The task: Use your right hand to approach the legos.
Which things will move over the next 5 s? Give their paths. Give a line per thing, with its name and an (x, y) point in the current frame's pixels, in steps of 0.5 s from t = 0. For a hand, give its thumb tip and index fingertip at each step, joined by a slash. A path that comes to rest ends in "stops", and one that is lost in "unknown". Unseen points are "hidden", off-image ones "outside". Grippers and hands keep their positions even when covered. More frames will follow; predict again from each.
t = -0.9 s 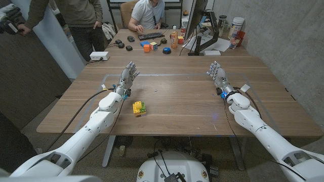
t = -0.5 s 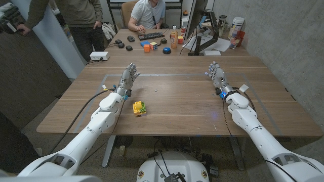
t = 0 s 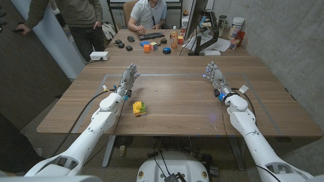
right robot hand: (203, 76)/(208, 64) (198, 79)/(204, 65) (188, 82)/(192, 68) (175, 87)/(179, 73) (167, 90)/(167, 78) (149, 94)/(154, 83) (138, 106)/(143, 88) (136, 109)/(138, 90) (132, 113)/(135, 95) (128, 119)/(128, 98) (126, 122)/(125, 99)

